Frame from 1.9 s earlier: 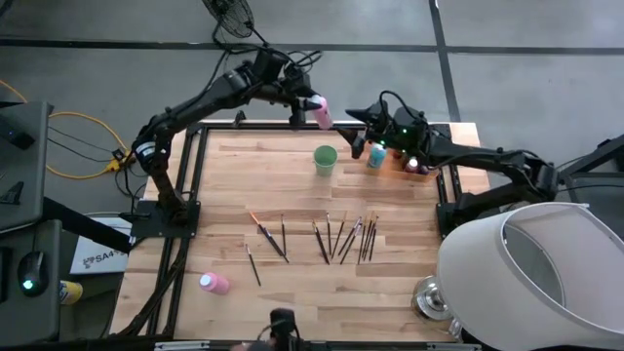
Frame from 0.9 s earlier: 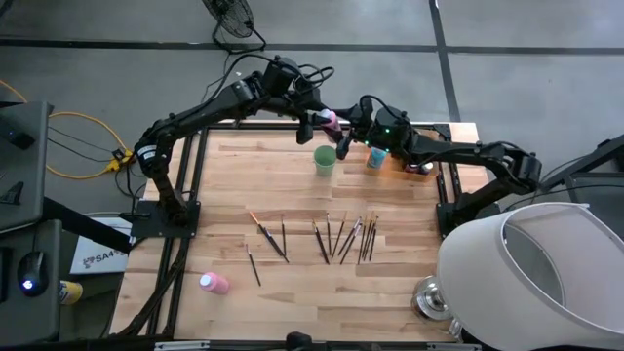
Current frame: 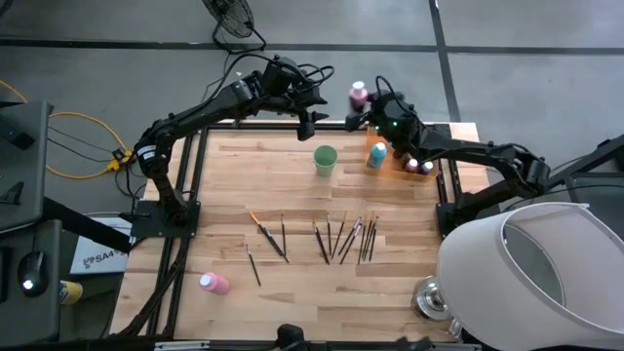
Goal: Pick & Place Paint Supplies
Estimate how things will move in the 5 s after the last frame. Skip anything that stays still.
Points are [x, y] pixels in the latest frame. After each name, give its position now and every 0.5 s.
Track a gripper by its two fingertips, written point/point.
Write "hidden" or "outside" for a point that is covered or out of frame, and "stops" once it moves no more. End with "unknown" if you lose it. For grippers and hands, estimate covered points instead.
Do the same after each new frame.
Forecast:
pink paint bottle: [358, 99] [376, 110] [392, 121] [396, 131] [399, 134] [402, 135] [407, 144] [405, 147] [402, 150] [400, 153] [397, 155]
robot's right gripper: [350, 98]/[360, 94] [380, 99]/[392, 98] [387, 115]/[398, 116] [391, 128]/[402, 129] [396, 127]/[407, 128] [396, 129]/[407, 131] [402, 141]/[413, 143] [400, 144]/[410, 146] [395, 149]/[406, 149] [392, 152]/[404, 151] [390, 154]/[402, 153]

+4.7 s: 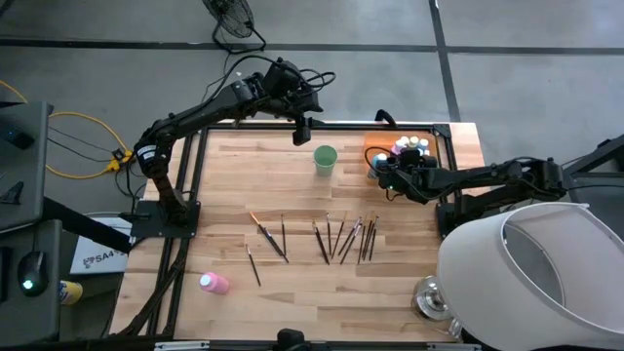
pink paint bottle: [399, 154] [396, 156] [388, 154] [382, 157] stops
robot's left gripper: [322, 111]/[323, 122] [322, 111]/[323, 122] [322, 111]/[323, 122] [322, 111]/[323, 122] [318, 113]/[319, 124] [287, 112]/[290, 122] [265, 142]/[269, 151] [239, 191]/[244, 199] [211, 244]/[210, 256] [188, 257]/[183, 270] [176, 258]/[170, 271]
robot's right gripper: [391, 153]/[404, 152] [390, 154]/[402, 154] [384, 157]/[402, 155] [387, 154]/[403, 152] [372, 143]/[387, 137] [356, 149]/[368, 138] [353, 155]/[361, 141] [358, 158]/[365, 142] [358, 157]/[365, 143] [362, 162]/[371, 148] [364, 179]/[372, 166]

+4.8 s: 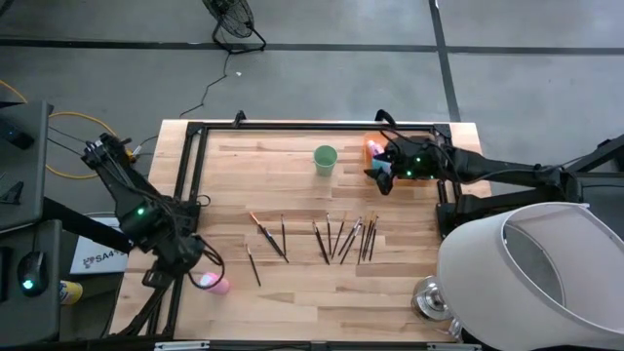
pink paint bottle: [215, 283] [215, 283] [215, 283] [215, 283] [215, 283] [216, 286] [215, 284] [235, 257] [261, 223] [294, 181] [324, 163]
robot's left gripper: [180, 256]/[174, 269] [178, 260]/[173, 273] [184, 265]/[179, 278] [185, 265]/[181, 278] [199, 271]/[192, 284] [209, 272]/[202, 285] [211, 276]/[205, 286] [215, 270]/[210, 278] [250, 221]/[248, 230] [283, 165]/[284, 173] [318, 148]/[319, 156]
robot's right gripper: [364, 171]/[372, 158] [364, 184]/[372, 171] [365, 194]/[372, 180] [368, 198]/[375, 184] [367, 197]/[375, 183] [367, 197]/[375, 183] [367, 197]/[375, 183] [367, 197]/[375, 183] [362, 195]/[368, 180] [344, 185]/[347, 166] [327, 170]/[331, 150]

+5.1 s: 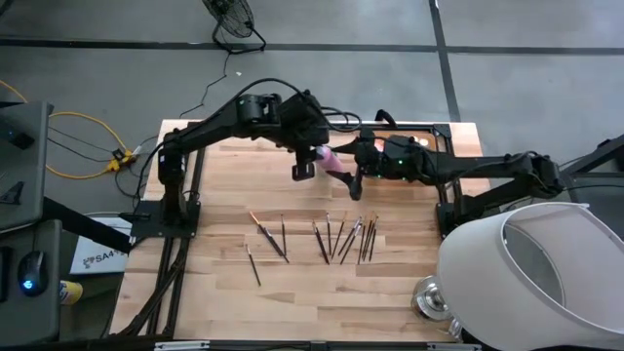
pink paint bottle: [331, 161] [332, 161] [331, 162] [331, 162] [335, 156] [357, 125] [372, 120] [380, 134] [378, 138] stops
robot's left gripper: [320, 146]/[321, 155] [326, 147]/[326, 156] [323, 149]/[323, 158] [322, 150]/[322, 158] [322, 145]/[322, 160] [315, 128]/[317, 143] stops
robot's right gripper: [326, 171]/[331, 151] [320, 170]/[327, 148] [312, 166]/[318, 148] [313, 164]/[318, 149] [314, 163]/[320, 150] [341, 119]/[352, 110] [362, 106]/[373, 102] [373, 119]/[383, 117] [369, 129]/[379, 126] [367, 134]/[377, 130] [365, 135]/[379, 130]

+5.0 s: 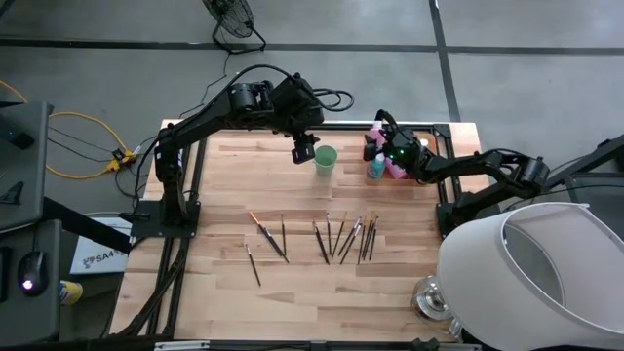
robot's left gripper: [314, 123]/[317, 138] [314, 123]/[317, 139] [308, 123]/[311, 138] [296, 125]/[299, 139] [298, 122]/[300, 136] [295, 132]/[295, 147] [278, 150]/[278, 164] [265, 158]/[265, 172] [260, 161]/[261, 175] stops
robot's right gripper: [365, 135]/[379, 130] [367, 127]/[379, 123] [356, 131]/[363, 124] [349, 151]/[358, 144] [376, 190]/[389, 190] [379, 209]/[393, 209] [378, 217]/[391, 217] [379, 217]/[392, 218] [380, 219]/[394, 220] stops

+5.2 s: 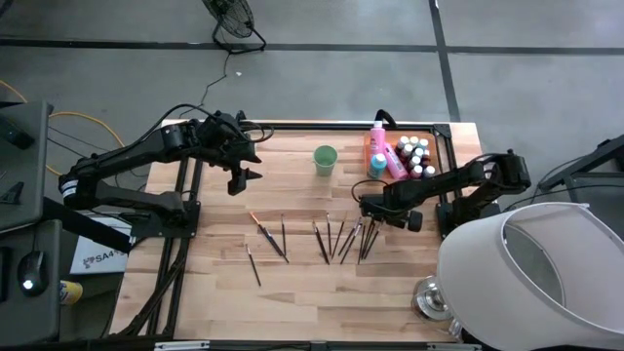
thin black paintbrush: [374, 239] [376, 241] [379, 243] [380, 242] [378, 240] [378, 240] [378, 240] [376, 235] [373, 231] [360, 195] [345, 150]
robot's right gripper: [381, 222]/[390, 225] [383, 223]/[386, 224] [384, 223]/[385, 223] [384, 221]/[384, 221] [382, 218]/[382, 218] [381, 220]/[381, 220] [380, 217]/[380, 217] [377, 218]/[377, 218] [375, 211]/[375, 211] [363, 179]/[363, 179] [352, 133]/[352, 133]

